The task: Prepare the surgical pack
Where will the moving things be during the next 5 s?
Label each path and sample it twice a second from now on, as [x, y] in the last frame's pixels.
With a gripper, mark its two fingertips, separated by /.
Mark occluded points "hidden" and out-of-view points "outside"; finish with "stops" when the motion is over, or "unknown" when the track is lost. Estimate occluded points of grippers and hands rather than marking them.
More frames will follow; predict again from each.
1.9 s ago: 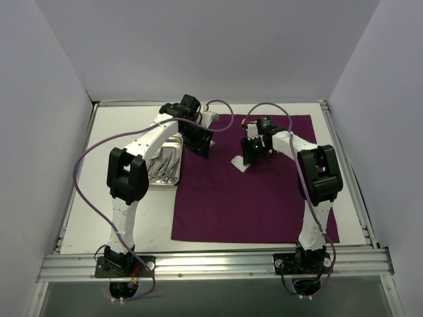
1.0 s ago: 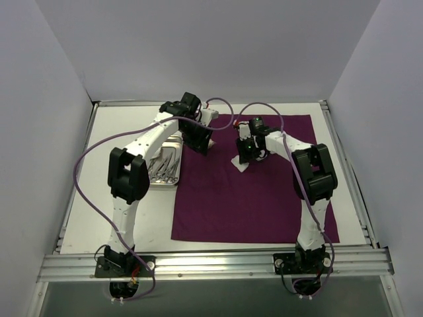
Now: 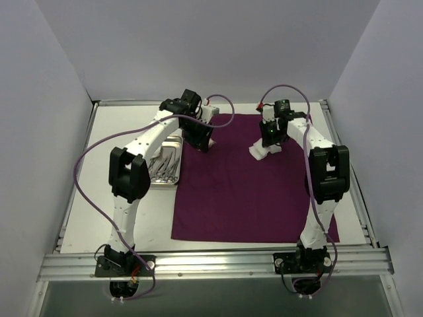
white gauze pad: [258, 151] [257, 151] [257, 152] [258, 152] [258, 152] [257, 152] [260, 149] [278, 138] [273, 142] [272, 145] [272, 145]
robot's right gripper: [263, 146]/[263, 146] [258, 147]/[258, 147] [258, 150]/[260, 150] [257, 150]/[264, 147] [258, 153]/[263, 152] [258, 154]/[258, 153] [259, 149]/[259, 149] [282, 138]/[282, 138] [274, 143]/[274, 143] [273, 146]/[274, 146] [273, 145]/[282, 144]

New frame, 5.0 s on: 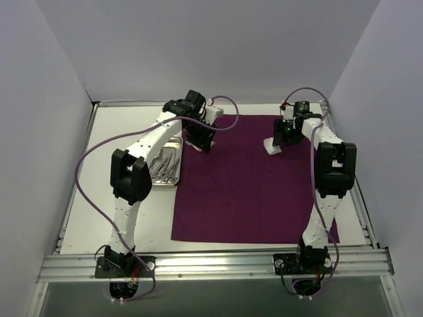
robot's right gripper: [274, 144]/[283, 144] [273, 146]/[280, 146] [268, 148]/[276, 149] [271, 148]/[279, 149] [272, 143]/[281, 144] [273, 144]/[281, 146] [274, 145]/[281, 146] [275, 146]/[282, 149] [275, 146]/[283, 149] [275, 147]/[282, 151] [275, 146]/[277, 147]

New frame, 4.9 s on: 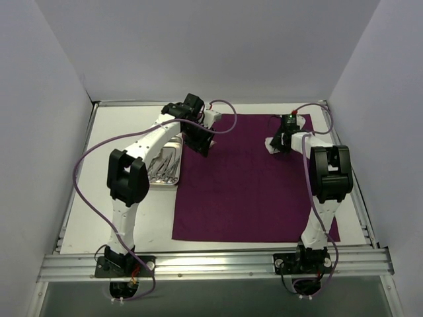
white gauze pad: [273, 145] [272, 143] [272, 141] [271, 137] [265, 134] [258, 154] [257, 159] stops
white gauze pad: [273, 145] [272, 144] [272, 142] [271, 139] [265, 135] [258, 155] [257, 160] stops
robot's left gripper: [199, 151]/[208, 156] [199, 151]/[207, 156] [199, 151]/[207, 156] [200, 140]/[208, 144] [202, 135]/[210, 138] [202, 138]/[210, 142] [201, 140]/[210, 143] stops
robot's right gripper: [275, 146]/[278, 148] [274, 145]/[275, 145] [274, 141]/[275, 142] [274, 134]/[274, 134] [267, 131]/[268, 131] [260, 154]/[260, 154] [259, 160]/[261, 160] [258, 153]/[266, 154] [257, 158]/[264, 158] [256, 159]/[262, 158] [257, 158]/[258, 158]

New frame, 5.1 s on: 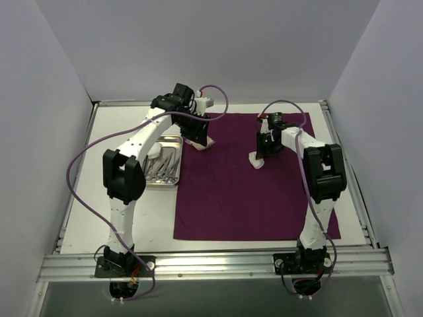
white gauze pad: [256, 159] [256, 140] [193, 117] [162, 141] [163, 139] [165, 144] [165, 147] stops
white gauze pad: [257, 160] [256, 141] [193, 118] [162, 142] [163, 140] [165, 145] [166, 148] stops
robot's left gripper: [199, 141]/[207, 144] [190, 137]/[199, 140] [144, 127]/[154, 127] [130, 142]/[140, 141] [132, 141]/[142, 140] [132, 141]/[142, 140] [132, 141]/[142, 140] [132, 141]/[143, 140] [133, 141]/[143, 140] [146, 133]/[150, 133] [168, 145]/[171, 146]
robot's right gripper: [258, 158]/[258, 158] [258, 140]/[258, 140] [186, 114]/[186, 114] [163, 137]/[164, 137] [165, 137]/[165, 137] [162, 142]/[162, 142] [167, 146]/[168, 146] [165, 145]/[168, 146] [165, 143]/[171, 146] [168, 125]/[172, 127] [216, 113]/[219, 114]

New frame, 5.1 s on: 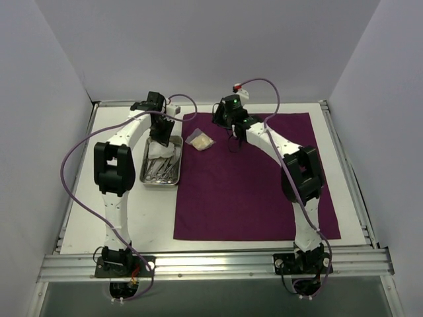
clear packet with beige contents: [200, 140] [200, 140] [200, 139] [195, 135] [159, 157] [157, 165] [160, 166] stops
robot's left gripper: [165, 145]/[168, 146] [166, 151]/[169, 152] [166, 146]/[169, 147] [154, 133]/[158, 134] [117, 136]/[121, 136] [119, 137]/[124, 137] [124, 139]/[131, 139] [133, 160]/[140, 159] [139, 163]/[145, 162] [142, 163]/[144, 163] [143, 162]/[145, 162]
robot's right gripper: [213, 118]/[218, 120] [205, 138]/[212, 139] [203, 141]/[207, 142] [204, 139]/[204, 139] [150, 154]/[150, 154] [165, 162]/[165, 162] [161, 158]/[167, 154] [182, 133]/[188, 133] [177, 148]/[180, 148] stops

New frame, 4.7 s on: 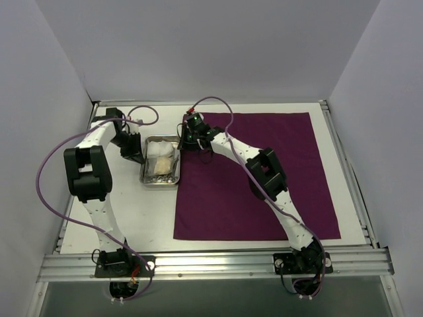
white gauze pad: [166, 149] [166, 146] [168, 143] [172, 140] [177, 143] [183, 145] [185, 143] [193, 149] [201, 154] [210, 159] [217, 164]
white gauze pad: [166, 150] [166, 147] [168, 143] [172, 141] [177, 144] [183, 145] [185, 144] [193, 150] [201, 155] [210, 160] [217, 164]
clear packet with beige contents: [161, 166] [159, 162] [159, 159] [161, 157] [166, 158] [169, 159] [170, 156] [174, 158] [181, 158] [189, 158] [195, 158]
metal instrument tray: [161, 160] [160, 157] [161, 154] [163, 152] [167, 153] [172, 154] [174, 151] [180, 153] [189, 155] [197, 156] [204, 158]
robot's left gripper: [143, 163]/[145, 163] [143, 157]/[144, 156] [144, 155]/[144, 155] [145, 149]/[146, 149] [150, 152]/[151, 152] [156, 150]/[157, 150] [158, 145]/[158, 146] [168, 144]/[168, 144] [173, 146]/[173, 147] [162, 137]/[169, 140] [159, 128]/[168, 130]
robot's right gripper: [178, 148]/[179, 148] [178, 147]/[179, 147] [179, 147]/[180, 147] [181, 144]/[181, 144] [187, 151]/[187, 151] [189, 153]/[193, 155] [208, 125]/[214, 125] [200, 132]/[206, 131] [202, 137]/[205, 137] [207, 139]/[207, 139] [235, 154]/[235, 154]

